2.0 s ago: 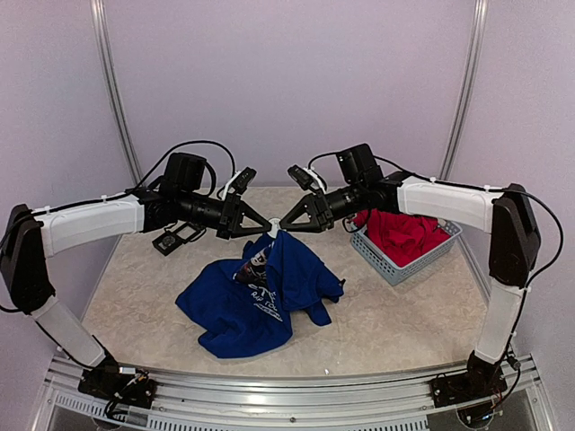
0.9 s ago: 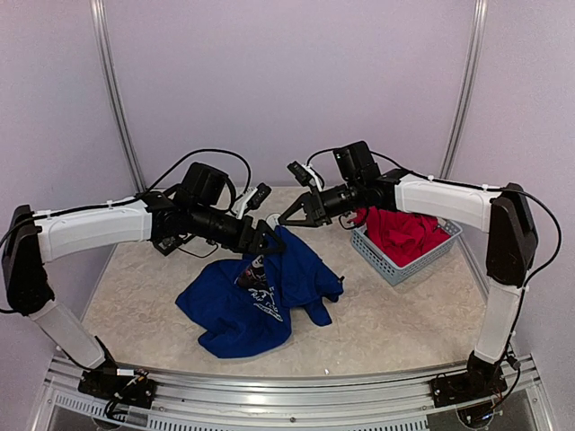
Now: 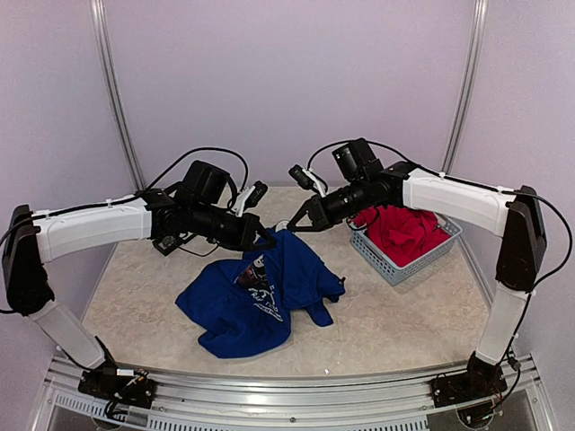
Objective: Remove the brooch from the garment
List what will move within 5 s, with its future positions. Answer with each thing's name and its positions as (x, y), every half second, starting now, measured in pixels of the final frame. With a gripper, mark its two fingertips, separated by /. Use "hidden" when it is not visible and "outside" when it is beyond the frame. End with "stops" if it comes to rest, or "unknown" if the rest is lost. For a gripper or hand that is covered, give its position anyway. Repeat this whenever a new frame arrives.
round white brooch: (283, 228) (287, 232) (299, 219) (307, 203) (296, 200) (286, 212) (285, 212) (281, 211) stops
robot's left gripper: (274, 244)/(275, 244) (271, 243)/(271, 243) (257, 251)/(262, 251) (223, 224)/(247, 216) (260, 210)/(273, 202) (276, 214)/(281, 210) (281, 214)/(281, 214) (274, 213)/(275, 213) stops
robot's right gripper: (289, 229)/(290, 229) (294, 234)/(295, 234) (304, 217)/(305, 217) (314, 201)/(315, 201) (301, 199)/(302, 199) (292, 210)/(292, 210) (291, 210)/(292, 210) (290, 209)/(295, 211) (284, 216)/(289, 216) (279, 211)/(284, 211) (280, 211)/(282, 210)

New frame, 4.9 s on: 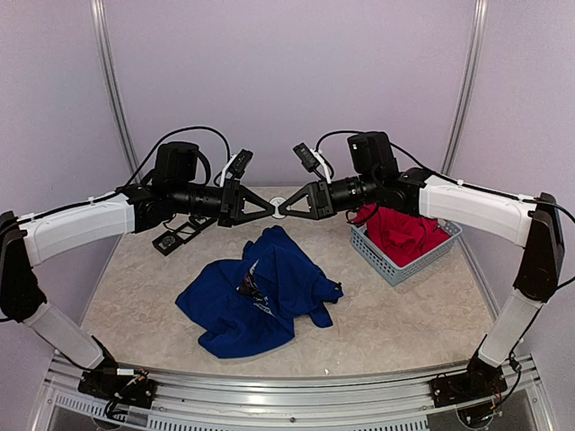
round white brooch: (279, 207) (278, 208) (278, 210) (277, 212) (277, 212) (276, 214) (269, 214) (237, 210) hidden (183, 208) (183, 219)
robot's left gripper: (274, 210)/(274, 210) (273, 212)/(274, 212) (274, 213)/(274, 213) (273, 215)/(273, 214) (272, 215)/(272, 215) (271, 217)/(272, 217) (270, 216)/(270, 216) (214, 212)/(214, 212) (174, 213)/(175, 213) (182, 202)/(183, 202) (180, 219)/(181, 219)
robot's right gripper: (280, 211)/(282, 210) (279, 212)/(281, 212) (278, 214)/(280, 214) (277, 215)/(279, 215) (278, 214)/(279, 215) (278, 216)/(280, 216) (278, 210)/(286, 211) (316, 175)/(335, 174) (356, 175)/(382, 176) (368, 177)/(396, 180) (368, 178)/(396, 182)

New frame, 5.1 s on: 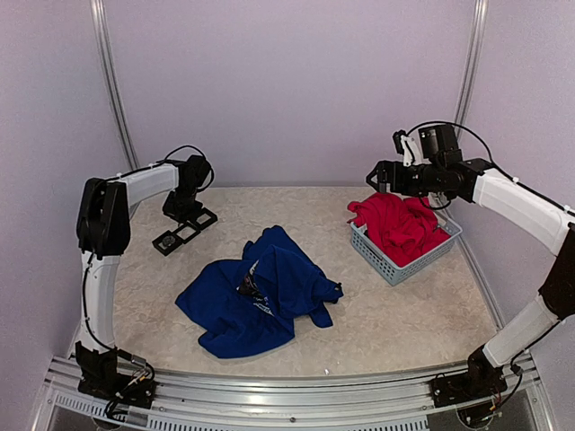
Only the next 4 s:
round white brooch: (182, 222) (183, 230) (185, 232) stops
robot's left gripper: (180, 221)/(180, 222) (179, 230)/(179, 230) (178, 232)/(183, 234) (180, 231)/(192, 234) (174, 213)/(196, 217) (148, 211)/(179, 209) (91, 216)/(120, 202) (78, 242)/(106, 224) (83, 260)/(109, 240)
robot's right gripper: (368, 179)/(396, 183) (368, 180)/(396, 184) (368, 180)/(394, 184) (367, 180)/(394, 184) (367, 179)/(394, 183) (391, 186)/(418, 191) (440, 193)/(467, 200) (451, 219)/(480, 226) (455, 229)/(483, 238)

